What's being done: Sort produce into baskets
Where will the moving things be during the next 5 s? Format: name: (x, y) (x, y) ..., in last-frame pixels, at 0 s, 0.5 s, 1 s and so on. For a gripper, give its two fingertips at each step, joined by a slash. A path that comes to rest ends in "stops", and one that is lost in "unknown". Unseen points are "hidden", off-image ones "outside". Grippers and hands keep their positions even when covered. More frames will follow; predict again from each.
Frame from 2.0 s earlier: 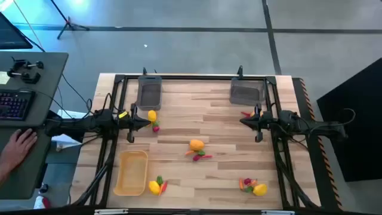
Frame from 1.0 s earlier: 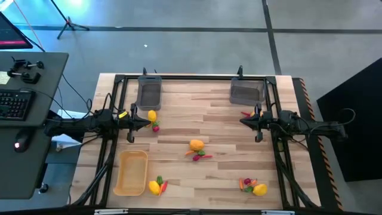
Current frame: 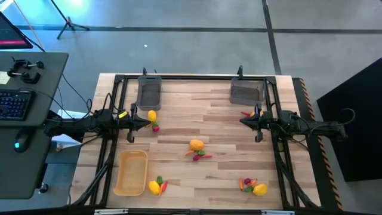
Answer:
orange mango: (197, 145) (197, 145) (197, 145) (197, 145) (198, 145) (198, 143) (198, 143) hidden hidden hidden (144, 98)
robot's left gripper: (151, 123)/(151, 123) (149, 122)/(149, 122) (160, 115)/(160, 118) (192, 138)/(191, 147) (198, 140)/(197, 150) (198, 139)/(197, 149) (197, 139)/(196, 148) (183, 100)/(185, 108) (140, 86)/(147, 90) (140, 86)/(147, 90) (143, 86)/(151, 92)

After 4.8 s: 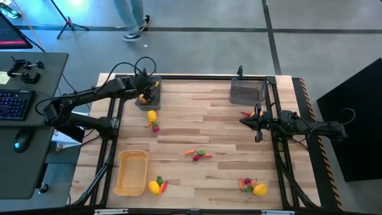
orange mango: (144, 98) hidden (149, 87) (149, 87) (149, 87) (149, 87) (149, 87) (149, 87) hidden hidden hidden
yellow mango: (154, 188) (154, 188) (154, 188) hidden hidden hidden hidden (165, 159) (163, 130) (160, 92) hidden
robot's left gripper: (139, 84)/(148, 90) (159, 97)/(165, 105) (163, 146)/(158, 159) (161, 177)/(153, 190) (159, 181)/(152, 192) (160, 180)/(152, 191) (161, 181)/(152, 190) (159, 181)/(155, 187) (154, 98)/(159, 104) (151, 86)/(156, 90) (144, 82)/(151, 85)

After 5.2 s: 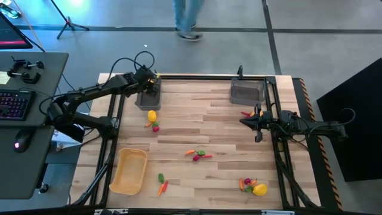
robot's left gripper: (143, 82)/(151, 86) (149, 89)/(158, 94) (151, 104)/(160, 109) (172, 120)/(177, 130) (169, 114)/(173, 123) (160, 96)/(164, 106) (158, 99)/(161, 111) (158, 100)/(161, 111) (159, 99)/(161, 111) (162, 101)/(165, 112) (162, 100)/(165, 111)
robot's right gripper: (240, 121)/(240, 121) (240, 121)/(240, 121) (240, 121)/(240, 121) (240, 121)/(240, 120) (266, 97)/(266, 97) (229, 97)/(230, 97) (248, 111)/(258, 109) (253, 114)/(262, 113) (252, 117)/(261, 113) (253, 118)/(259, 112) (256, 120)/(263, 115)

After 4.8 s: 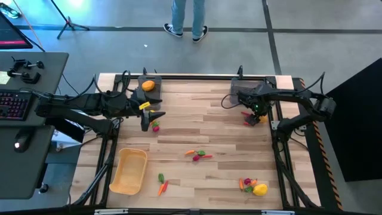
orange mango: (261, 118) (259, 117) (247, 112) (202, 98) (167, 99) (154, 95) (150, 94) (153, 100) stops
robot's left gripper: (162, 101)/(165, 112) (163, 98)/(166, 109) (160, 89)/(162, 100) (156, 80)/(160, 91) stops
robot's right gripper: (257, 121)/(263, 115) (255, 120)/(262, 115) (246, 112)/(253, 109) (193, 106)/(197, 104) (162, 101)/(164, 99) (145, 99)/(149, 96) (146, 96)/(151, 91) (151, 86)/(152, 83) (185, 107)/(186, 98) (208, 133)/(215, 124) (236, 175)/(249, 173)

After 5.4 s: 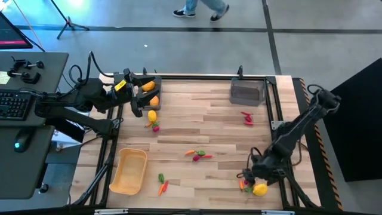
yellow mango: (260, 189) (261, 190) (260, 190) (260, 190) (261, 191) (261, 191) (259, 191) (258, 192) (257, 192) (257, 192) (236, 169)
robot's right gripper: (251, 187)/(267, 186) (253, 193)/(269, 189) (255, 193)/(271, 191) (253, 189)/(267, 184) (254, 191)/(268, 185) (255, 193)/(271, 191) (252, 193)/(267, 190) (245, 190)/(259, 186) (252, 194)/(267, 191) (251, 194)/(264, 191) (257, 193)/(261, 191)

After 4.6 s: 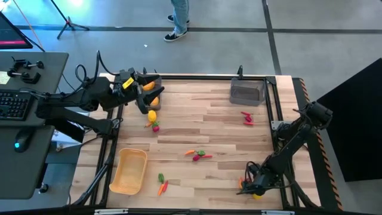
yellow mango: (257, 192) (231, 163) (203, 134) (170, 110) hidden hidden hidden hidden (146, 96) stops
robot's left gripper: (160, 76)/(164, 87) (158, 71)/(161, 83) (158, 73)/(160, 82) (157, 70)/(159, 79) (157, 70)/(159, 79) (158, 72)/(159, 80) (158, 72)/(159, 80) (160, 76)/(161, 84) (163, 99)/(169, 105) (143, 118)/(153, 119) (147, 113)/(157, 114)
robot's right gripper: (252, 194)/(263, 192) (245, 182)/(249, 181) (198, 132)/(200, 131) (167, 110)/(169, 109) (149, 93)/(151, 92) (146, 91)/(150, 89) (150, 72)/(156, 71) (171, 79)/(177, 73) (218, 105)/(223, 101) (226, 108)/(231, 106) (223, 110)/(228, 108)

